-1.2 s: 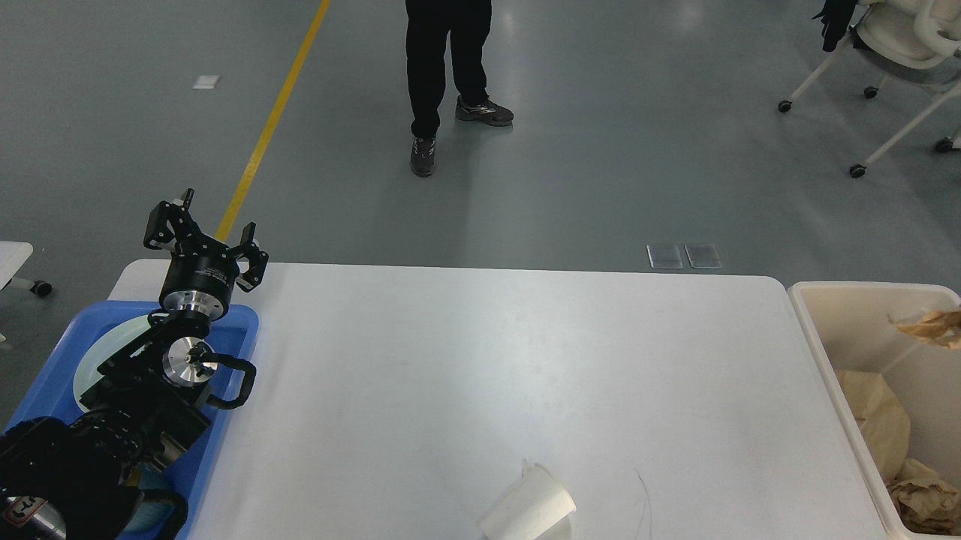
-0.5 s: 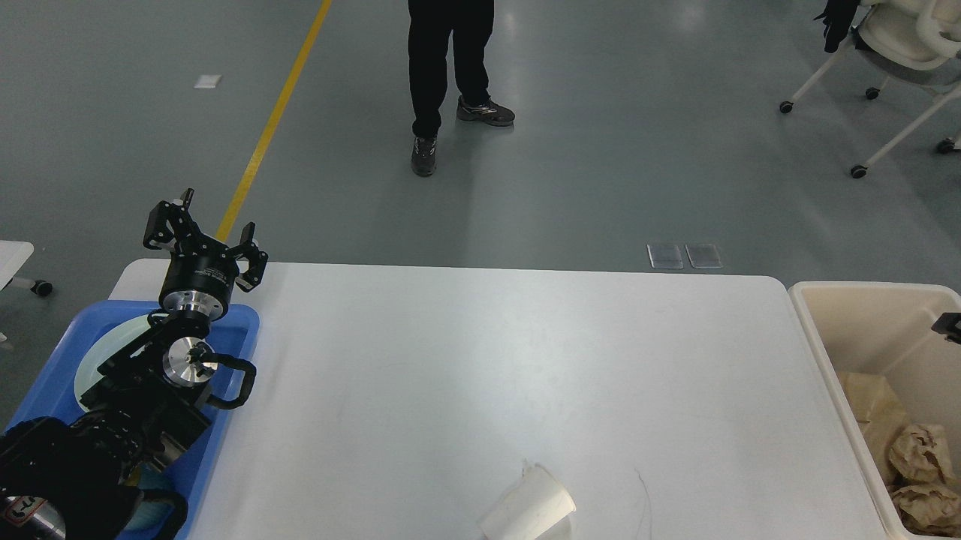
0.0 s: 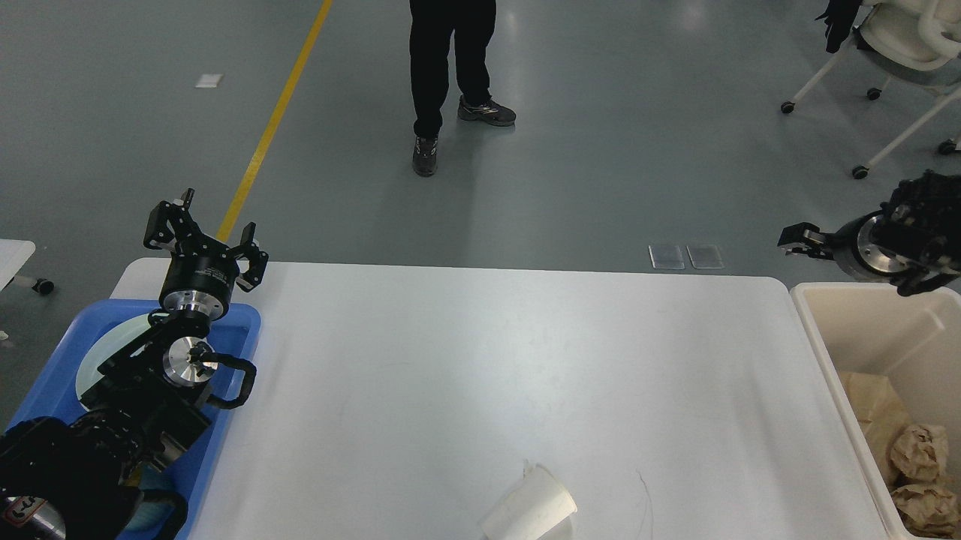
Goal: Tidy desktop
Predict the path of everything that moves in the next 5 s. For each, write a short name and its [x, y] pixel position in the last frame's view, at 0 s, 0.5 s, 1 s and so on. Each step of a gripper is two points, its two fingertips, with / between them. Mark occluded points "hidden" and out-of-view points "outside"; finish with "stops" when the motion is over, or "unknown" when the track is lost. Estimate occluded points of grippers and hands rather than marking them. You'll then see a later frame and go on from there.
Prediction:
white paper cup: [529, 507] [529, 507] [529, 507] [529, 507] [529, 507] [529, 507] [529, 507] [525, 508] [538, 447] [646, 296] [767, 138]
robot's right gripper: [805, 245]/[868, 268] [679, 226]/[749, 243] [624, 260]/[695, 275] [548, 409]/[612, 428] [525, 449]/[583, 480] [519, 466]/[573, 505] [508, 474]/[559, 516] [521, 498]/[529, 504] [544, 443]/[544, 443] [643, 209]/[643, 209] [775, 130]/[775, 130]

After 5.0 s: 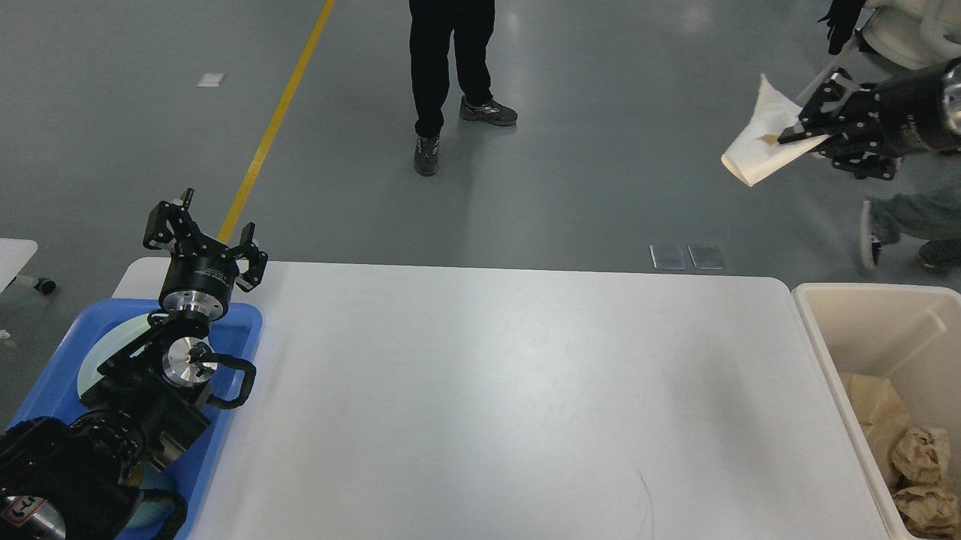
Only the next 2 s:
white paper cup: [767, 138] hidden hidden [886, 457] [890, 462]
robot's right gripper: [774, 130]/[774, 130] outside outside outside [875, 80]/[831, 135]

